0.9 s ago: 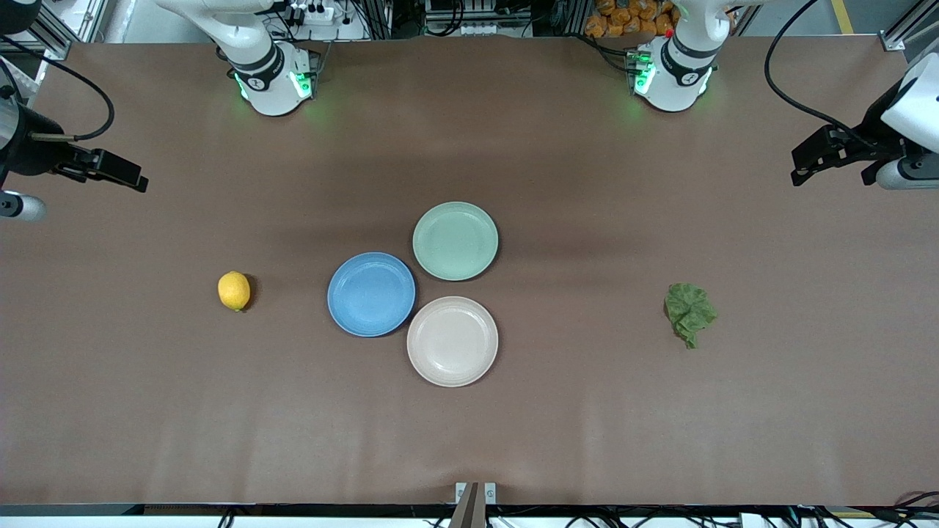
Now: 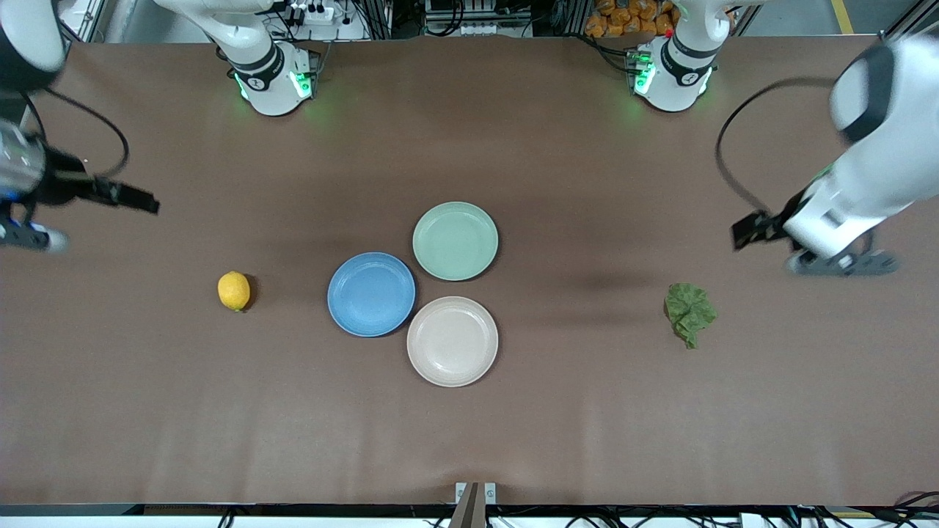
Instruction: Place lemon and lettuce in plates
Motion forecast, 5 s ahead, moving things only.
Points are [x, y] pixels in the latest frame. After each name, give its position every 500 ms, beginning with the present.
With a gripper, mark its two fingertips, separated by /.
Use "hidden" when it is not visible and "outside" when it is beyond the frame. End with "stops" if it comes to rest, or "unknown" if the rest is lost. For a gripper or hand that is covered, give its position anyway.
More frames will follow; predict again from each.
yellow lemon: [233, 290] [233, 290] [233, 290] [233, 291] [239, 294] [299, 296] [333, 295] [356, 296] stops
green lettuce leaf: [690, 312] [690, 312] [690, 312] [687, 317] [633, 321] [494, 296] [476, 309] [463, 318] stops
robot's left gripper: [736, 248]/[789, 248] [679, 292]/[720, 294] [669, 304]/[707, 306] [676, 309]/[693, 311] [632, 322]/[633, 322] [484, 288]/[486, 288] [467, 309]/[471, 309] [468, 317]/[498, 314] [566, 274]/[620, 267] [695, 205]/[758, 195] [760, 188]/[820, 173]
robot's right gripper: [107, 199]/[157, 209] [162, 279]/[204, 282] [204, 288]/[242, 289] [216, 288]/[251, 288] [223, 291]/[247, 291] [289, 294]/[312, 298] [344, 293]/[365, 299] [334, 297]/[365, 308] [247, 300]/[286, 308] [93, 262]/[146, 261] [74, 202]/[131, 199]

